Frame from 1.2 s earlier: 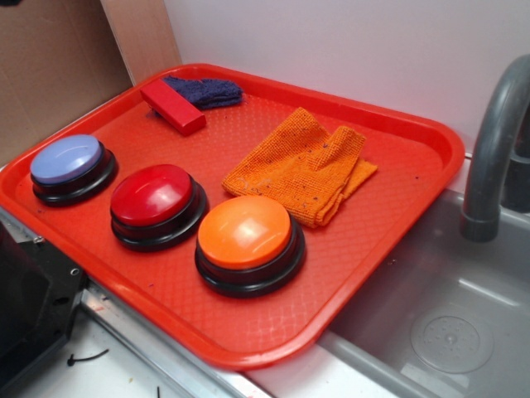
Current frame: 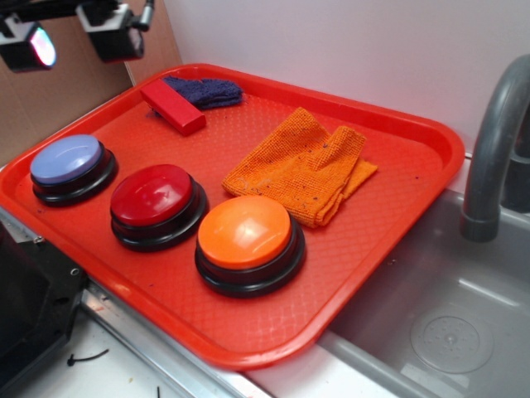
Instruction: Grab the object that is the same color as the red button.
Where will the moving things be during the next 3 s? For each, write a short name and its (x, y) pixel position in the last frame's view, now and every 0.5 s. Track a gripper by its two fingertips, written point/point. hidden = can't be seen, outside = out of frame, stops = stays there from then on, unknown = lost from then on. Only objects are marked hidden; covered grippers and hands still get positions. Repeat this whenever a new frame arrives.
red rectangular block: (173, 107) (173, 107) (173, 107) (175, 107) (173, 102) (162, 82) (160, 51)
robot's right gripper: (64, 70)/(135, 62) (101, 102)/(161, 78) (141, 113)/(190, 89) (159, 122)/(205, 99) (170, 122)/(203, 104) (158, 90)/(198, 87) (164, 31)/(200, 32)

